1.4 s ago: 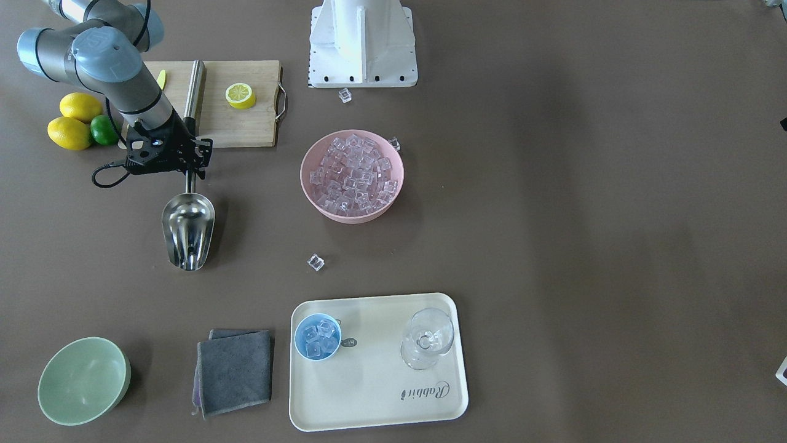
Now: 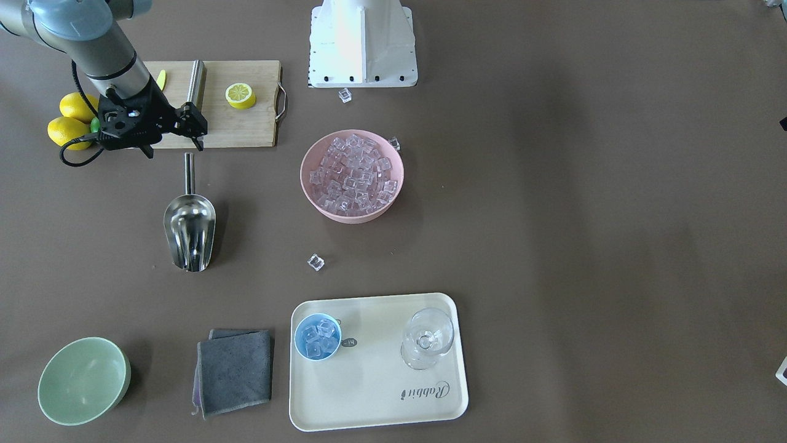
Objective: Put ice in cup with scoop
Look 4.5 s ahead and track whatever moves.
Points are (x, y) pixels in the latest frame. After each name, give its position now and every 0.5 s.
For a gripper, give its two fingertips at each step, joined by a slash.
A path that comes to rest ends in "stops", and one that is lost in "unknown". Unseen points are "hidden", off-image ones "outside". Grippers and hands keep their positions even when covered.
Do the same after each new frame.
robot's left gripper: outside/(777, 121) outside/(777, 120) outside/(777, 120) outside/(776, 119) outside/(766, 121) outside/(761, 119) outside/(759, 118) outside/(764, 119) outside/(770, 121) outside/(773, 121)
robot's right gripper: (205, 157)/(160, 165) (137, 156)/(88, 165) (10, 167)/outside outside outside stops

